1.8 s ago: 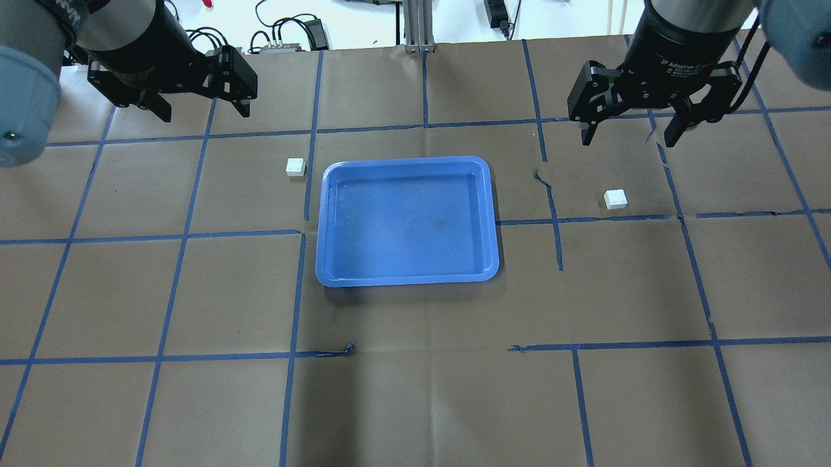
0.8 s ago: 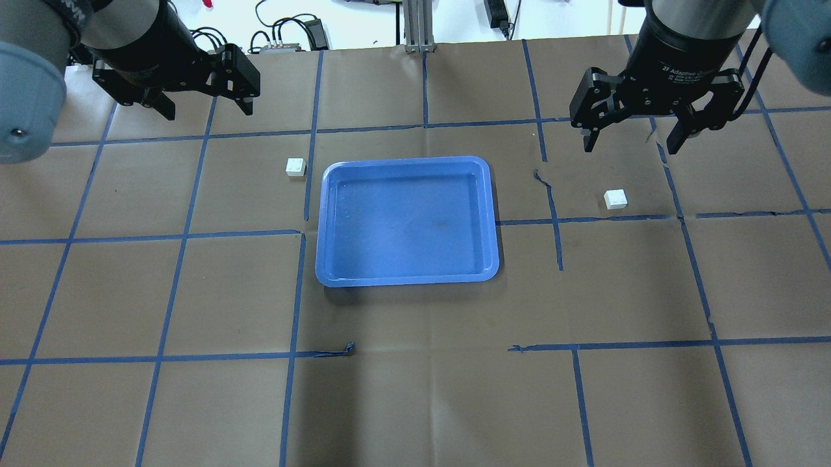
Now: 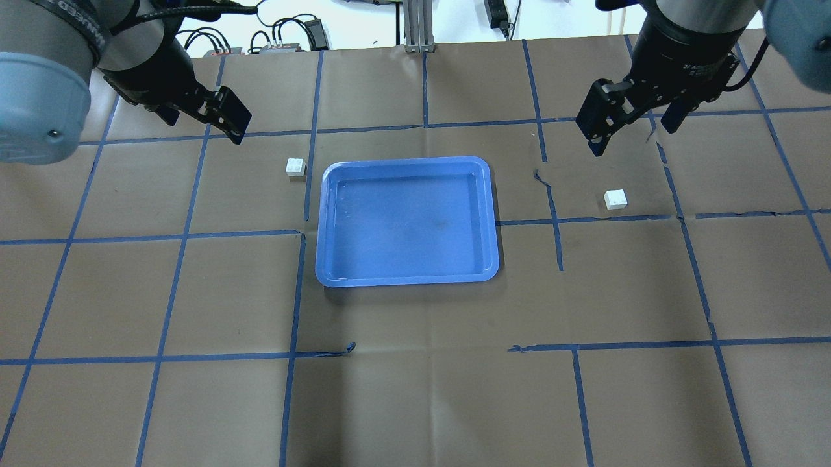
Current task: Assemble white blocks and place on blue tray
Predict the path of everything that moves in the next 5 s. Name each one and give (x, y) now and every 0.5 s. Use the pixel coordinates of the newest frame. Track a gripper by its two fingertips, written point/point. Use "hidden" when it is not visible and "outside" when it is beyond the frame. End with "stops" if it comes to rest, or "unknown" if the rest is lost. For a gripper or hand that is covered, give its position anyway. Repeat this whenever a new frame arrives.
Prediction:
white block: (295, 167) (295, 167) (295, 167) (295, 167) (295, 167) (295, 167) (295, 167) (297, 162) (304, 150) (340, 168) (384, 200)
robot's left gripper: (180, 120)/(239, 137) (221, 116)/(260, 146) (253, 116)/(273, 152) (272, 126)/(278, 163) (286, 136)/(279, 172) (293, 141)/(286, 175) (294, 147)/(287, 178) (292, 156)/(289, 169) (287, 141)/(285, 155) (337, 156)/(337, 171) (384, 197)/(383, 212)
robot's right gripper: (596, 149)/(663, 128) (641, 145)/(676, 100) (731, 143)/(725, 91) (731, 136)/(714, 86) (699, 157)/(680, 113) (657, 182)/(640, 145) (631, 197)/(617, 159) (625, 204)/(611, 167) (620, 220)/(606, 184) (624, 220)/(612, 186) (622, 217)/(612, 190)

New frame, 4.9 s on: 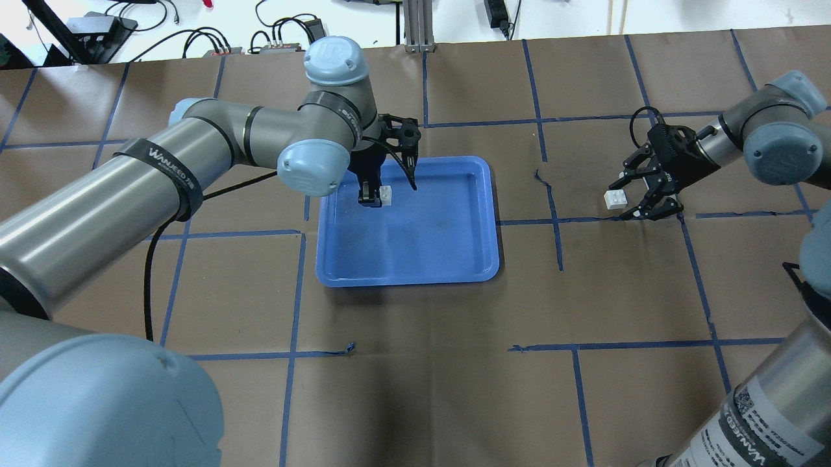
white block: (383, 196) (388, 214) (393, 232) stops
white block: (615, 198) (621, 189) (626, 180) (621, 156) (598, 158) (529, 168) (462, 179) (429, 197) (423, 211) (423, 220) (421, 224)
robot's left gripper: (374, 188)/(374, 203) (389, 216)/(389, 231) (388, 224)/(389, 240) (378, 197)/(380, 237) (327, 175)/(330, 221) (288, 151)/(293, 200) (221, 132)/(246, 177) (194, 122)/(251, 145) (185, 123)/(252, 123) stops
robot's right gripper: (623, 218)/(612, 189) (619, 210)/(614, 195) (627, 191)/(622, 176) (628, 159)/(625, 143) (599, 169)/(596, 152) (528, 179)/(528, 162) (457, 189)/(459, 172) (423, 205)/(425, 189) (422, 223)/(424, 206) (420, 230)/(422, 214) (419, 235)/(421, 219)

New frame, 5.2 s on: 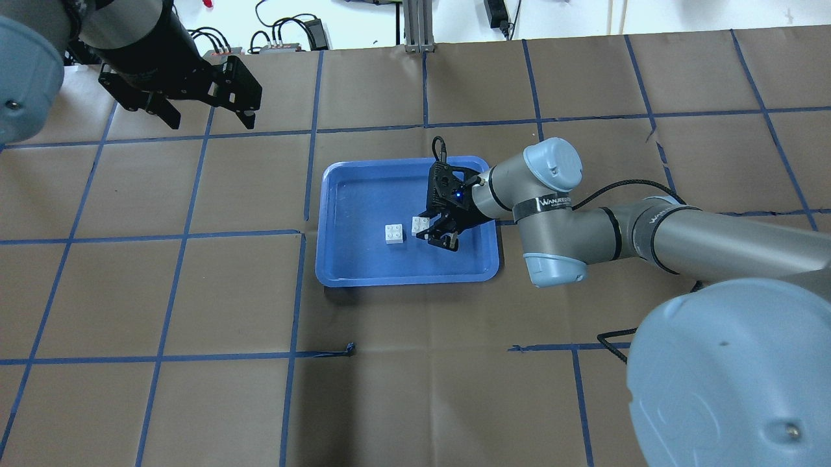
robot's right gripper: (420, 236)/(421, 219) (414, 232)/(416, 217) (411, 233)/(413, 217) (414, 238)/(415, 222) (413, 240)/(414, 224) (409, 242)/(410, 226) (409, 243)/(410, 227) (409, 244)/(410, 228) (409, 249)/(411, 223) (411, 256)/(414, 215) (411, 256)/(416, 215)

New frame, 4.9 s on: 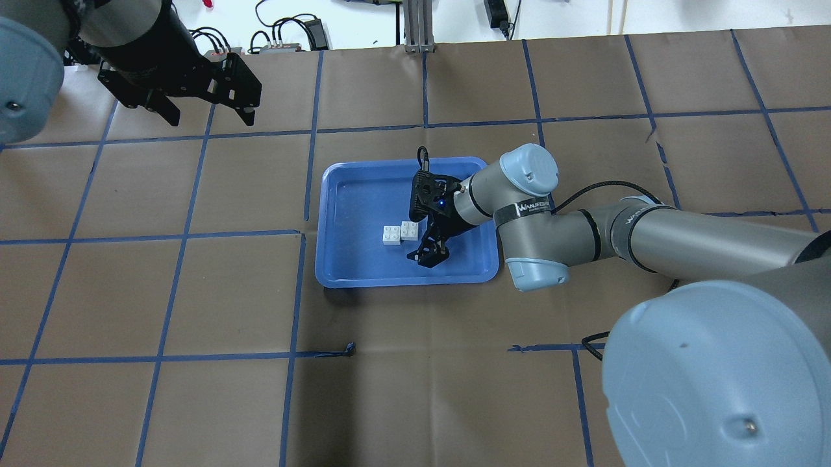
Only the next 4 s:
robot's right gripper: (411, 256)/(415, 215) (413, 253)/(418, 213) (426, 249)/(431, 208) (462, 238)/(469, 197) (516, 207)/(530, 166) (582, 164)/(620, 131) (631, 121)/(696, 104) (613, 95)/(690, 99) (585, 127)/(660, 132)

